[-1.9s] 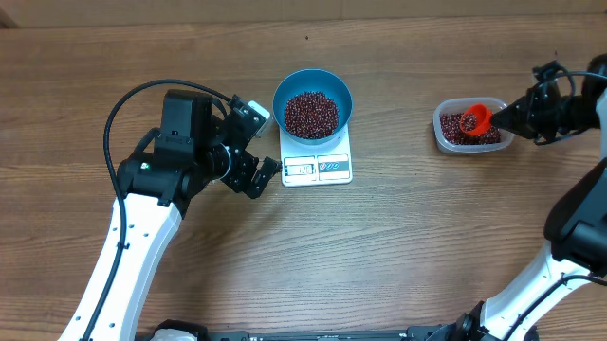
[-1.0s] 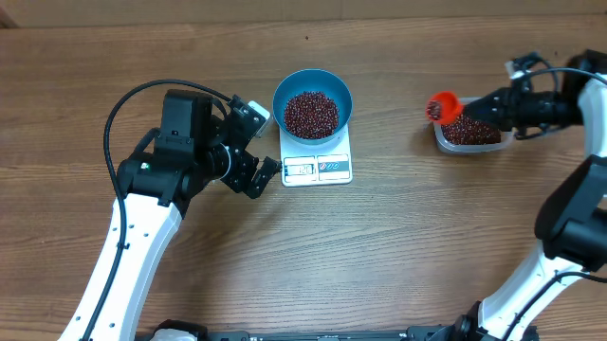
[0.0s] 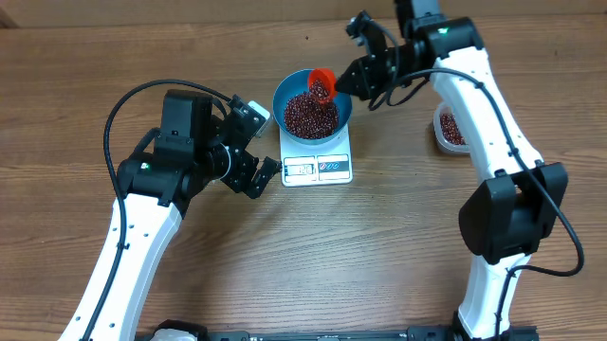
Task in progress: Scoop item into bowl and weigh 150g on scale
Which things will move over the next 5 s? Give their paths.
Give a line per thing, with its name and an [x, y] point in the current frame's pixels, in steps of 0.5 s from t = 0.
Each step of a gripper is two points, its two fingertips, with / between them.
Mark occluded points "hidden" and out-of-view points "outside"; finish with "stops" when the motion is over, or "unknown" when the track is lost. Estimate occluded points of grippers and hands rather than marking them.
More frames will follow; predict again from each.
red measuring scoop: [324, 84] [323, 80] [322, 77] [323, 78] [325, 77] [336, 68] [369, 47] [401, 26] [468, 78] [496, 114] [491, 118]
robot's right gripper: [339, 88]/[339, 88] [336, 82]/[336, 82] [332, 85]/[332, 85] [336, 84]/[336, 84] [336, 84]/[336, 84] [332, 86]/[332, 86] [331, 86]/[331, 86] [417, 36]/[417, 36] [511, 83]/[511, 83] [499, 113]/[499, 113] [493, 120]/[493, 120]

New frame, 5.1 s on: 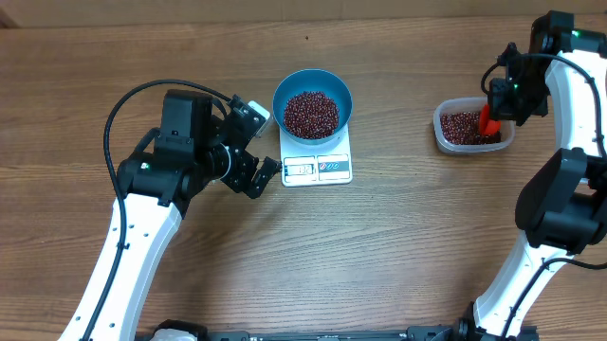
red measuring scoop: [490, 118] [480, 122] [481, 123] [472, 119] [454, 107] [397, 87] [334, 89] [323, 87] [318, 79] [323, 62] [316, 58]
robot's right gripper: [493, 117]/[493, 117] [478, 121]/[478, 121] [490, 121]/[490, 121] [488, 119]/[488, 119] [479, 111]/[479, 111] [407, 81]/[407, 81] [353, 84]/[353, 84] [332, 92]/[332, 92] [329, 85]/[329, 85] [337, 73]/[337, 73] [332, 72]/[332, 72]

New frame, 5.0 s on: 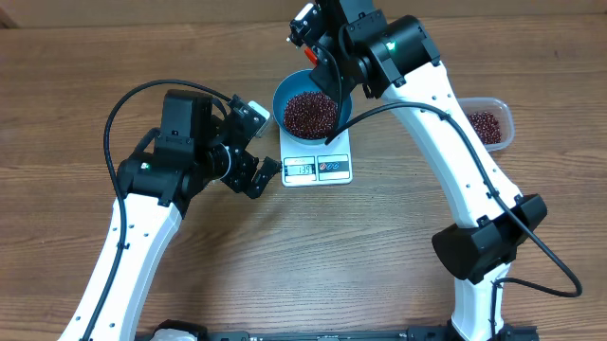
red measuring scoop: [316, 58] [374, 34] [487, 79] [476, 105] [471, 120] [468, 121] [461, 124] [473, 120] [473, 112] [427, 100] [371, 89]
robot's right gripper: [332, 72]/[332, 72] [388, 50]/[388, 50] [490, 85]/[490, 85] [476, 108]/[476, 108] [473, 118]/[473, 118] [467, 124]/[467, 124] [460, 123]/[460, 123] [486, 120]/[486, 120] [494, 114]/[494, 114] [439, 106]/[439, 106] [382, 79]/[382, 79]

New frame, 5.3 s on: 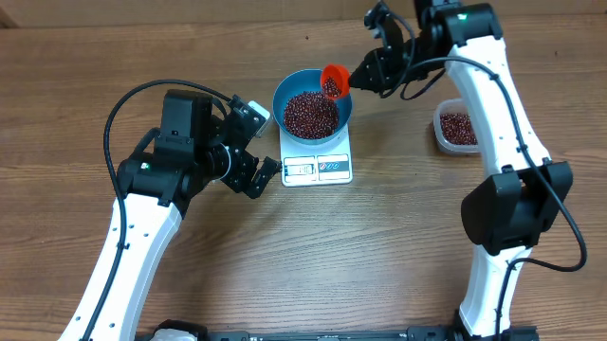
red measuring scoop: [337, 81] [329, 81] [324, 81] [328, 79] [327, 79] [326, 79] [322, 83] [322, 81] [321, 80] stops
robot's right gripper: [353, 84]/[353, 84] [338, 81]/[338, 81] [342, 83]/[342, 83] [343, 82]/[343, 82] [343, 82]/[343, 82] [343, 82]/[343, 82] [335, 88]/[335, 88] stops

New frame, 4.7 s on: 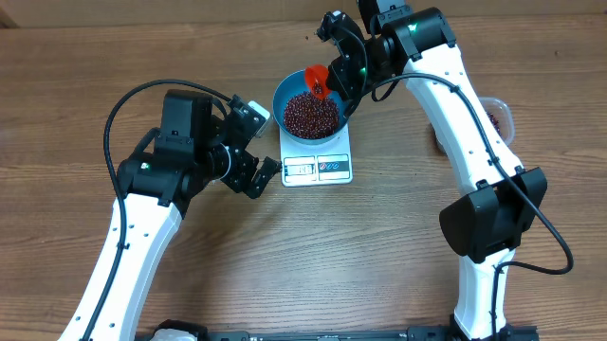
red measuring scoop: [320, 81] [315, 81] [317, 78] [351, 73] [481, 68] [480, 116] [469, 112] [457, 122] [463, 121] [469, 118] [483, 122]
robot's right gripper: [332, 86]/[332, 86] [328, 90]/[328, 90] [334, 87]/[334, 87] [345, 80]/[345, 80] [504, 83]/[504, 83] [484, 115]/[484, 115] [475, 112]/[475, 112] [464, 121]/[464, 121] [459, 123]/[459, 123] [484, 114]/[484, 114] [485, 119]/[485, 119]

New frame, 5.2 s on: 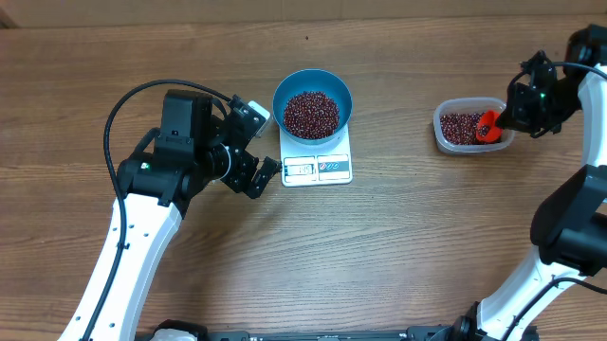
red measuring scoop: [490, 126] [446, 110] [402, 95] [366, 84] [333, 74] [330, 71] [327, 69] stops
robot's right gripper: [497, 124]/[497, 124] [491, 114]/[491, 114] [423, 100]/[423, 100] [364, 79]/[364, 79] [345, 80]/[345, 80] [338, 76]/[338, 76] [338, 75]/[338, 75] [338, 74]/[338, 74] [338, 72]/[338, 72] [334, 77]/[334, 77] [346, 70]/[346, 70]

